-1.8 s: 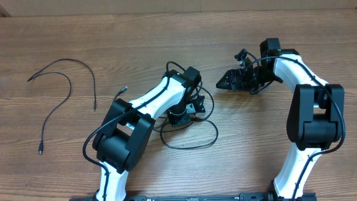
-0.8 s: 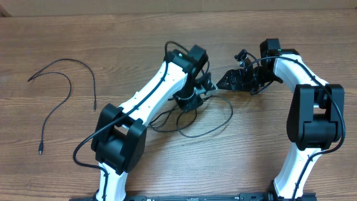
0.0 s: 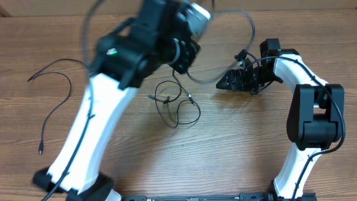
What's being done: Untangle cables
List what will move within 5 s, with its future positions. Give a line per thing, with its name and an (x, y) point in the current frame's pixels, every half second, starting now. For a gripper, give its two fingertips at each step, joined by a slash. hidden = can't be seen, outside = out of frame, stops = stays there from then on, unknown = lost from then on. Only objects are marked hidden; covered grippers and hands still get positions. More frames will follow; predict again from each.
thick black cable: (205, 63) (204, 63) (202, 64) (201, 64) (176, 61) (152, 57) (130, 59) (113, 69) (95, 79) (85, 87) (84, 92)
black cable with white tag: (176, 105) (173, 108) (171, 112) (169, 116) stops
robot's left gripper: (190, 43)/(191, 43) (173, 33)/(173, 33) (180, 47)/(181, 47) (196, 53)/(196, 53) (197, 40)/(197, 40) (157, 39)/(157, 39) (112, 43)/(112, 43) (75, 54)/(75, 54) (67, 75)/(70, 74) (50, 81)/(72, 76) (47, 93)/(66, 80)

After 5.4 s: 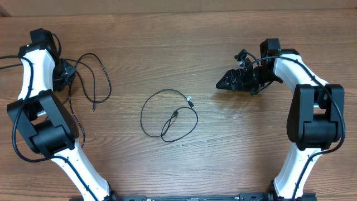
thick black cable: (84, 92) (84, 92) (84, 92) (84, 92) (77, 92) (68, 92) stops
robot's left gripper: (65, 87)/(69, 82) (60, 68)/(61, 68) (55, 76)/(76, 62) (68, 97)/(91, 88) (72, 90)/(72, 90) (64, 81)/(64, 81) (45, 72)/(69, 71) (59, 74)/(84, 64) (105, 96)/(125, 85) (147, 105)/(159, 103) (171, 113)/(181, 114)

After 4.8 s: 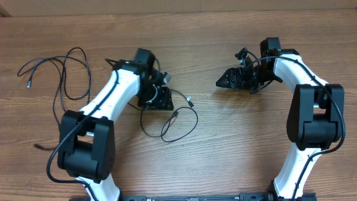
robot's left gripper: (164, 109)/(173, 109) (173, 115)/(181, 117) (172, 116)/(172, 116) (162, 106)/(162, 106) (162, 85)/(165, 87) (171, 97)/(179, 101) (171, 118)/(178, 122) (165, 125)/(172, 130) (169, 129)/(169, 129) (166, 120)/(168, 121) (160, 107)/(172, 112)

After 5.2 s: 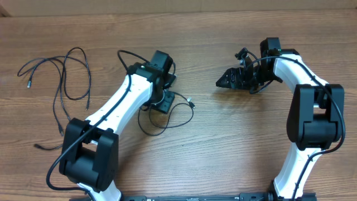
black cable with white tag: (165, 113) (165, 113) (165, 113) (165, 113) (166, 112) (166, 112) (166, 113) (168, 114) (169, 117) (168, 120) (168, 120)
robot's left gripper: (155, 104)/(167, 109) (154, 99)/(165, 103) (159, 104)/(162, 104) (172, 94)/(173, 95) (168, 95)/(175, 101) (167, 87)/(176, 94) (164, 88)/(174, 97) (170, 94)/(170, 94) (165, 103)/(165, 103) (155, 111)/(165, 116) (152, 121)/(161, 124)

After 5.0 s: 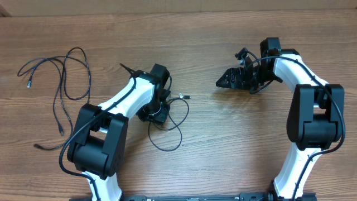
black cable with white tag: (168, 120) (168, 120) (168, 120) (168, 120) (168, 120) (167, 121) (166, 123) (164, 113) (166, 91) (128, 62) (90, 49)
robot's left gripper: (152, 121)/(161, 124) (156, 124)/(156, 124) (153, 110)/(163, 112) (162, 106)/(170, 108) (172, 120)/(186, 124) (173, 128)/(178, 129) (170, 129)/(170, 129) (172, 110)/(173, 110) (168, 62)/(168, 62) (102, 2)/(102, 2) (1, 10)/(1, 10)

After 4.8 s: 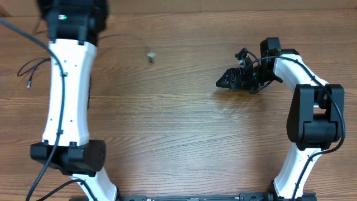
black cable with white tag: (106, 45) (67, 56) (70, 60) (73, 64) (75, 67) (76, 67) (79, 67) (85, 67) (88, 68) (86, 68) (84, 68)
robot's left gripper: outside outside (21, 51)/(21, 51) (48, 64)/(49, 64) (60, 71)/(63, 70) (59, 73)/(74, 65) (71, 80)/(87, 71) (87, 93)/(102, 84) (93, 93)/(113, 81) (114, 92)/(134, 85) (130, 95)/(153, 94)

